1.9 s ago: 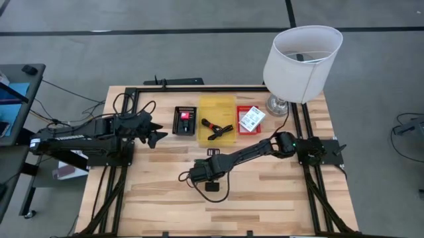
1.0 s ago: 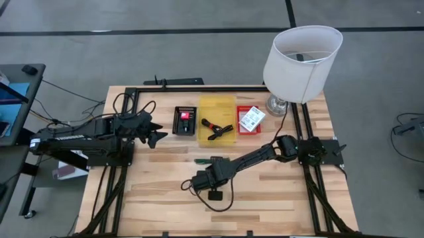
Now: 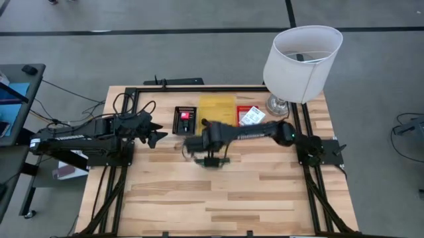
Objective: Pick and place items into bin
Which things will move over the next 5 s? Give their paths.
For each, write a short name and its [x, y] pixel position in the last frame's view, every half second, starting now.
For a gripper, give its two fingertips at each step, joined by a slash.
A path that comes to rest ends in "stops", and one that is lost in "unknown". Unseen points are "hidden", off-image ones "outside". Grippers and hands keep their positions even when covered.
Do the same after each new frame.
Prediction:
green cable bundle: [212, 161] [212, 161] [212, 161] [212, 161] [212, 161] [212, 161] [212, 161] [212, 161] [212, 161] [213, 164] [216, 173]
robot's right gripper: [212, 145]/[212, 145] [212, 118]/[212, 118] [208, 114]/[209, 111] [215, 132]/[216, 128] [211, 146]/[211, 142] [204, 154]/[205, 149] [199, 164]/[200, 155] [204, 165]/[204, 156] [207, 166]/[208, 158] [208, 168]/[209, 165] [210, 175]/[210, 173]

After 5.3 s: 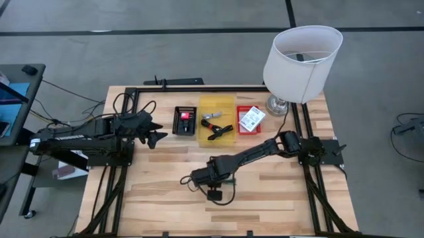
green cable bundle: [219, 180] [220, 164] [217, 133] [214, 121] [210, 116] stops
robot's left gripper: [164, 127]/[168, 134] [164, 127]/[168, 134] [164, 127]/[168, 134] [164, 127]/[168, 134] [164, 127]/[168, 134] [164, 127]/[168, 134] [164, 127]/[168, 134] [163, 125]/[168, 132] [172, 134]/[173, 144] [171, 137]/[170, 148] [171, 139]/[171, 150]
robot's right gripper: [212, 181]/[212, 181] [214, 168]/[214, 167] [210, 134]/[211, 133] [211, 106]/[212, 104] [213, 107]/[214, 105] [218, 129]/[219, 126] [219, 163]/[219, 160] [206, 192]/[205, 188] [223, 174]/[221, 170] [251, 144]/[249, 140] [247, 149]/[246, 147]

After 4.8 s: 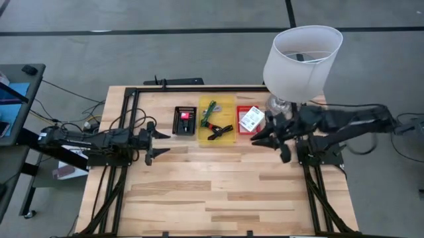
robot's right gripper: [252, 143]/[250, 140] [251, 152]/[250, 150] [252, 155]/[251, 152] [251, 159]/[250, 156] [250, 161]/[249, 159] [250, 164]/[250, 162] [252, 166]/[251, 163] [249, 165]/[249, 163] stops

